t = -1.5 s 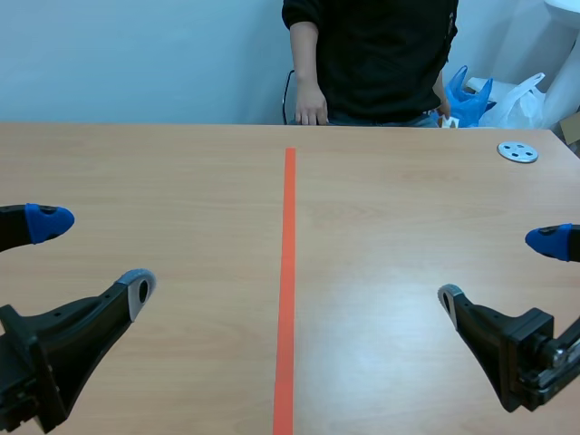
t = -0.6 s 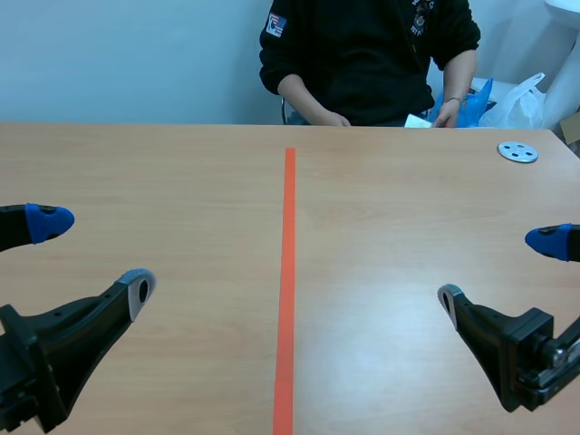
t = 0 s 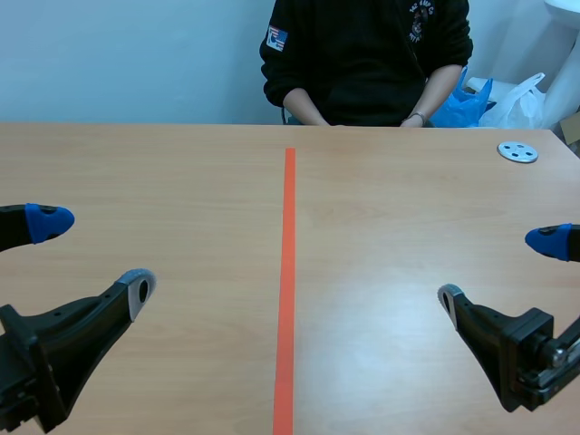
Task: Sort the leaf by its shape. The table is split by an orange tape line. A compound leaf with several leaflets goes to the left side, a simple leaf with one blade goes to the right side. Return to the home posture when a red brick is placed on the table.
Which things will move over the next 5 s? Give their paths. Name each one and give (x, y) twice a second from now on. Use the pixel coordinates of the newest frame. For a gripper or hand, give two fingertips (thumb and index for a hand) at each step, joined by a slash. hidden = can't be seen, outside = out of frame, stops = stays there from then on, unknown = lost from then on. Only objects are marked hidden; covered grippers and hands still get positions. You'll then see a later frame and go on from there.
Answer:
white card with ginkgo leaf: hidden hidden (350, 88) (328, 161) (303, 245) (289, 290) stops
hand on the left: (349, 136)/(346, 149) (345, 113)/(353, 133) (340, 90)/(361, 118) (339, 155)/(315, 175) (338, 233)/(262, 242) (335, 193)/(262, 209) (316, 125)/(300, 135) (313, 126)/(305, 138) (314, 124)/(306, 136) (320, 124)/(314, 135) (327, 124)/(320, 135)
hand on the right: (399, 131)/(402, 142) outside outside outside outside outside outside outside (503, 98)/(515, 101) (491, 131)/(505, 136) outside
robot's left gripper: (63, 220)/(137, 269) (63, 220)/(137, 269) (63, 220)/(137, 269) (63, 220)/(137, 269) (63, 220)/(137, 269) (63, 220)/(137, 269) (92, 226)/(157, 283) (138, 259)/(188, 315) (192, 263)/(233, 316) (237, 255)/(275, 310) (264, 272)/(294, 318)

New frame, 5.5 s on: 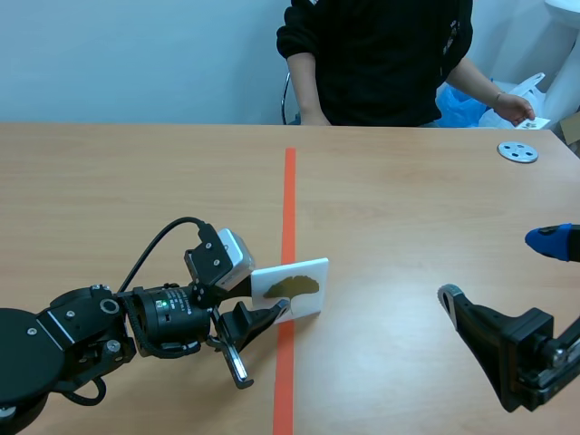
white card with ginkgo leaf: (290, 291) (286, 279) (176, 209) (92, 190) (61, 225) (54, 228) (58, 234) stops
white card with oval leaflets: (531, 125) hidden hidden hidden hidden hidden hidden hidden hidden hidden (348, 132)
hand on the left: (332, 128)/(324, 140) (329, 130)/(324, 142) (332, 132)/(328, 144) (338, 136)/(334, 148) (342, 141)/(338, 153) (341, 142)/(337, 154) (341, 142)/(337, 154) (341, 142)/(338, 154) (342, 142)/(339, 154) (354, 118)/(353, 128) (342, 138)/(335, 152)
hand on the right: (516, 123)/(532, 120) (453, 130)/(463, 138) outside outside outside outside outside outside outside outside outside
robot's left gripper: (275, 290)/(281, 298) (277, 279)/(278, 279) (162, 171)/(163, 171) (85, 204)/(86, 204) (56, 227)/(58, 227) (49, 232)/(50, 232) (39, 235)/(61, 231) outside/(57, 177) (81, 180)/(140, 200) (139, 238)/(202, 292) (136, 229)/(205, 274)
robot's right gripper: (448, 297)/(527, 247) (448, 297)/(527, 247) (448, 297)/(527, 247) (448, 297)/(527, 247) (448, 297)/(527, 247) (448, 297)/(527, 247) (448, 297)/(527, 247) (448, 297)/(527, 247) (448, 297)/(527, 247) (445, 299)/(523, 248) (439, 294)/(516, 244)

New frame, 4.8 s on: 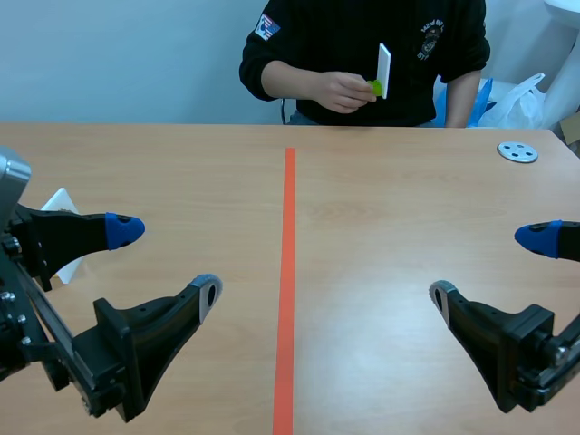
white card with oval leaflets: (382, 72) (297, 223) (282, 298) (282, 298) (282, 298) (282, 298) (282, 298) (282, 298) (278, 302) (287, 287) (351, 209)
hand on the left: (371, 82)/(374, 91) (299, 222)/(276, 243) (311, 286)/(258, 290) (312, 211)/(280, 217) (313, 136)/(302, 144) (314, 121)/(305, 130) stops
robot's right gripper: (439, 295)/(516, 244) (439, 294)/(516, 244) (439, 295)/(516, 244) (441, 293)/(518, 243) (439, 297)/(514, 245) (380, 302)/(446, 251) (316, 309)/(371, 255) (259, 322)/(303, 274) (262, 318)/(279, 297) (268, 306)/(271, 303) (360, 195)/(363, 193)

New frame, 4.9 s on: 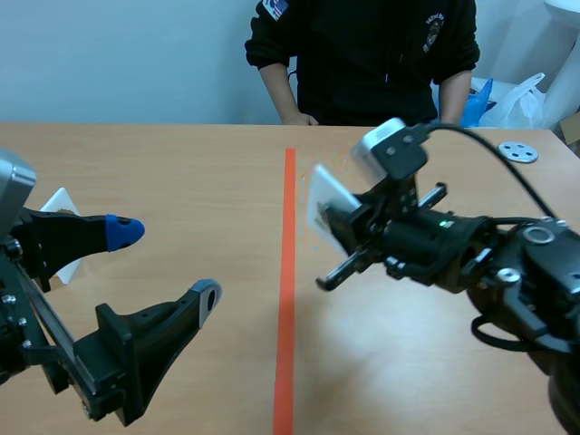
white card with oval leaflets: (334, 211) (416, 201) (497, 190) (521, 195) (508, 210) (501, 222) stops
hand on the left: (317, 122)/(309, 130) (317, 122)/(309, 130) (316, 122)/(308, 130) (315, 122)/(307, 130) (314, 121)/(305, 130) (318, 123)/(310, 131) (321, 124)/(313, 132) (318, 123)/(310, 132) (315, 122)/(307, 131) (331, 128)/(326, 140) (358, 133)/(354, 145)
robot's right gripper: (328, 212)/(331, 210) (489, 170)/(493, 170) (521, 178)/(525, 179) (505, 190)/(509, 190) (499, 204)/(509, 204) (491, 198)/(529, 198) (526, 116)/outside (464, 205)/(537, 185) (435, 257)/(515, 230) (437, 251)/(517, 226) (437, 251)/(517, 226)

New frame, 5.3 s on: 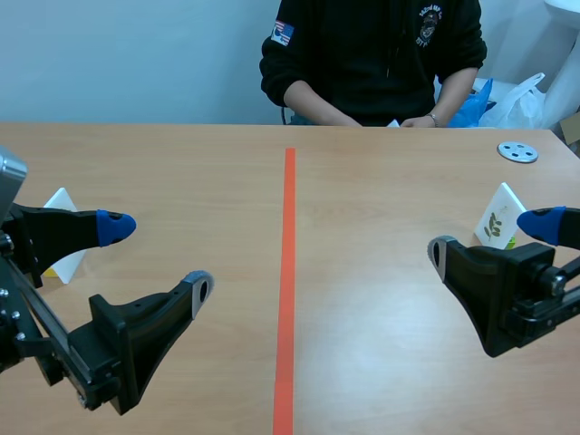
white card with fern leaf: (391, 136) (358, 57) (295, 200) (289, 268) (286, 295) (286, 295) (286, 295) (286, 295) (286, 295) (284, 299) (297, 284)
hand on the left: (374, 133)/(371, 144) (350, 76)/(353, 82) (292, 201)/(274, 222) (314, 273)/(259, 282) (331, 208)/(282, 196) (322, 130)/(303, 126) (313, 120)/(304, 128) stops
robot's right gripper: (437, 251)/(517, 226) (438, 246)/(518, 221) (438, 246)/(518, 221) (437, 246)/(518, 221) (437, 247)/(518, 222) (420, 269)/(495, 234) (352, 283)/(414, 242) (286, 319)/(334, 264) (259, 335)/(293, 286) (277, 310)/(282, 303) (285, 302)/(287, 299)

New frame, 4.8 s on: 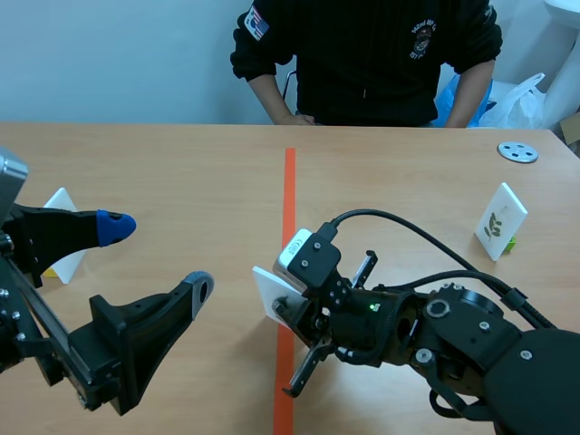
white card with fern leaf: (282, 302) (320, 257) (408, 223) (474, 254) (487, 240) (506, 241) (514, 249) (523, 257) stops
hand on the left: (314, 121)/(306, 130) (314, 121)/(306, 130) (314, 121)/(306, 130) (314, 121)/(306, 130) (314, 121)/(306, 130) (312, 120)/(305, 129) (317, 122)/(309, 130) (322, 124)/(314, 132) (322, 124)/(314, 132) (324, 126)/(316, 135) (325, 126)/(317, 136)
hand on the right: outside outside outside outside outside (448, 132)/(456, 143) (459, 135)/(471, 143) (471, 137)/(486, 143) (475, 136)/(491, 140) (493, 130)/(505, 131) (471, 119)/(479, 123)
robot's left gripper: (127, 226)/(197, 271) (127, 226)/(197, 271) (127, 226)/(197, 271) (127, 226)/(197, 271) (127, 226)/(197, 271) (127, 226)/(197, 272) (127, 227)/(197, 272) (127, 227)/(197, 273) (128, 232)/(197, 278) (128, 238)/(197, 284) (128, 238)/(197, 284)
robot's right gripper: (279, 307)/(282, 303) (310, 261)/(313, 258) (394, 224)/(398, 222) (460, 254)/(464, 254) (476, 240)/(480, 239) (498, 239)/(502, 239) (511, 251)/(524, 251) (486, 240)/(539, 243) (510, 175)/(575, 166) (470, 263)/(551, 240) (452, 253)/(536, 228)

